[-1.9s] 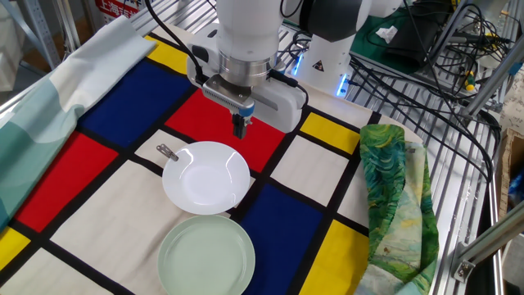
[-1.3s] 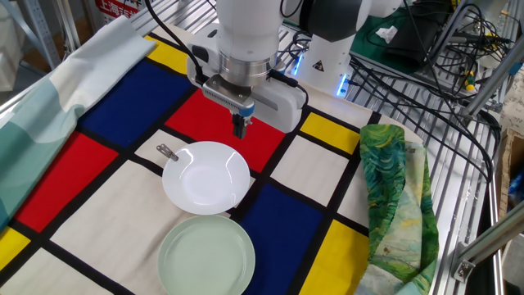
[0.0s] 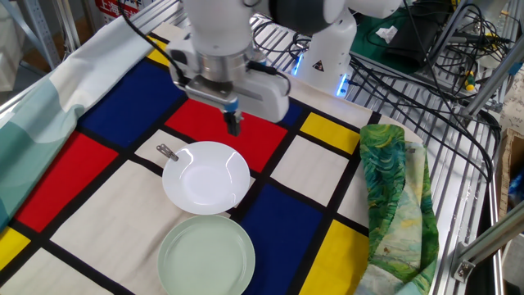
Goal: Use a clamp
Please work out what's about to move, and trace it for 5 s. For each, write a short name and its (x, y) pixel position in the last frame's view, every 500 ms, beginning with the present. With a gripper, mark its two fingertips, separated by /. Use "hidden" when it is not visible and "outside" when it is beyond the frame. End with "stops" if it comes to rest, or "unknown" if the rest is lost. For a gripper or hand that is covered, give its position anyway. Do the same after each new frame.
gripper: (235, 134)/(235, 134) (231, 134)/(231, 134) (231, 134)/(231, 134) (231, 134)/(231, 134) (231, 134)/(231, 134) (226, 133)/(226, 133) (209, 127)/(209, 127) (189, 117)/(189, 117) (174, 111)/(174, 111) (172, 114)/(172, 114) (172, 116)/(172, 116)

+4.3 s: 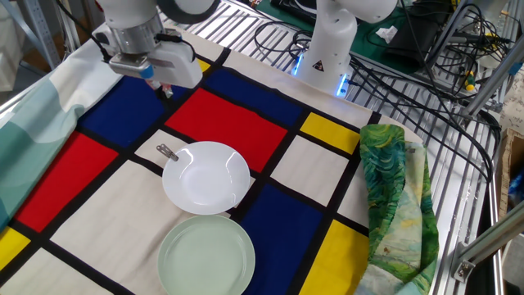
gripper: (172, 111)/(172, 111) (172, 115)/(172, 115) (172, 117)/(172, 117) (171, 116)/(171, 116) (172, 116)/(172, 116) (165, 116)/(165, 116) (160, 119)/(160, 119) (158, 125)/(158, 125) (159, 128)/(159, 128) stops

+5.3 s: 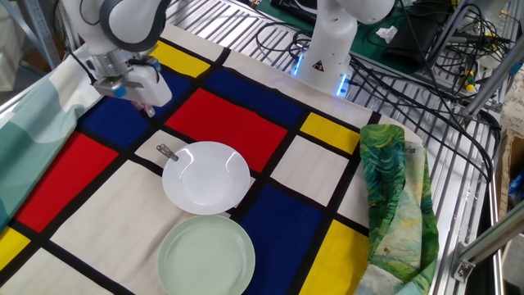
gripper: (159, 130)/(159, 130) (159, 130)/(159, 130) (160, 131)/(160, 131) (163, 137)/(163, 137) (164, 143)/(164, 143) (164, 142)/(164, 142) (164, 142)/(164, 142) (164, 142)/(164, 142) (157, 140)/(172, 144) (158, 150)/(176, 153) (160, 150)/(177, 153)

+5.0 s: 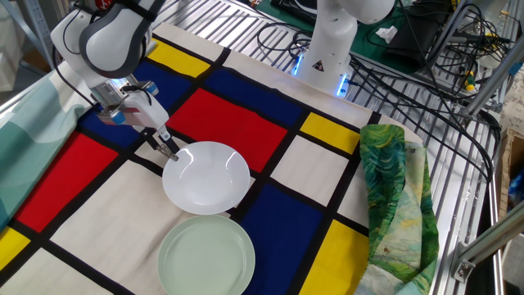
metal clip: (167, 152) (167, 152) (167, 153) (169, 153) (170, 153) (169, 152) (163, 143) (169, 142) (183, 143) (196, 153) (198, 157)
gripper: (160, 150)/(178, 153) (162, 151)/(179, 153) (162, 151)/(179, 153) (162, 151)/(179, 153) (162, 151)/(179, 154) (167, 149)/(169, 149) (161, 141)/(164, 141) (169, 139)/(172, 140) (184, 141)/(187, 143) (196, 150)/(199, 152) (198, 156)/(200, 158)

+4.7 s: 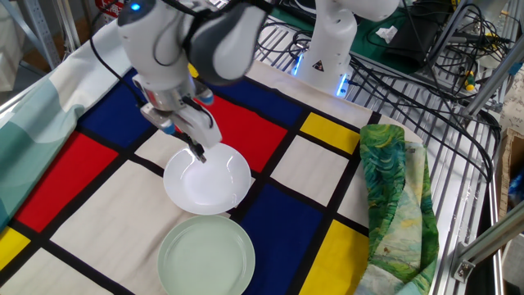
metal clip: (199, 155) (198, 158) (197, 159) (196, 159) (202, 162) (216, 172) (230, 182) (239, 190) (243, 197) stops
gripper: (197, 151)/(200, 153) (197, 156)/(200, 158) (196, 156)/(199, 158) (195, 156)/(199, 157) (194, 156)/(198, 158) (205, 161)/(208, 163) (221, 172)/(225, 174) (240, 189)/(243, 192) (242, 194)/(246, 196) stops

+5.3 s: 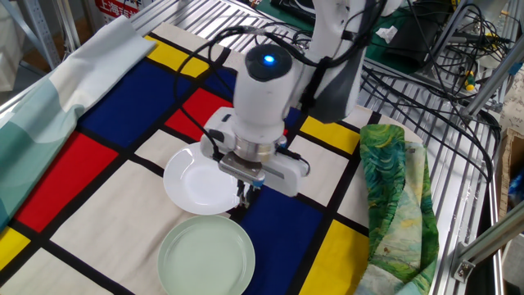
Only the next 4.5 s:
metal clip: (245, 199) (262, 220) (267, 240) (264, 254) (260, 259) (259, 261) stops
gripper: (242, 195)/(246, 197) (261, 214)/(265, 216) (266, 239)/(270, 241) (263, 250)/(267, 253) (260, 255)/(264, 258) (258, 258)/(262, 261) (261, 260)/(265, 263) stops

